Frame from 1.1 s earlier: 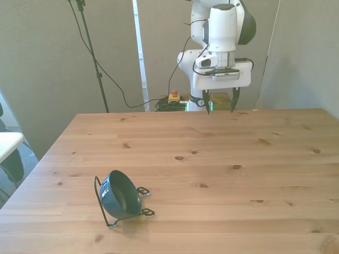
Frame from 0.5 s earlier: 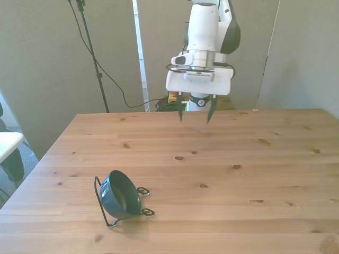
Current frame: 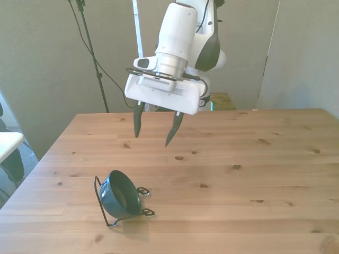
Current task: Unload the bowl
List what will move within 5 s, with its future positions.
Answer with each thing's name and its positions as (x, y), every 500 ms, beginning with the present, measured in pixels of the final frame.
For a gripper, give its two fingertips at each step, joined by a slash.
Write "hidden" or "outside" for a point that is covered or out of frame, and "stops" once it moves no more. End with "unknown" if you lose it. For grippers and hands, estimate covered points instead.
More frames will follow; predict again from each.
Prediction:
blue bowl: (120, 195) (120, 195) (120, 195) (120, 195) (120, 195) (121, 194) (119, 194) (180, 166) (221, 164) (216, 167) (212, 170)
gripper: (140, 136)/(168, 144) (105, 154)/(129, 168) (95, 166)/(119, 183) (93, 165)/(116, 184) (99, 169)/(115, 184) (102, 171)/(109, 179) (106, 174)/(107, 174) (154, 155)/(154, 155) (199, 161)/(199, 161) (195, 168)/(195, 168) (191, 167)/(193, 167)

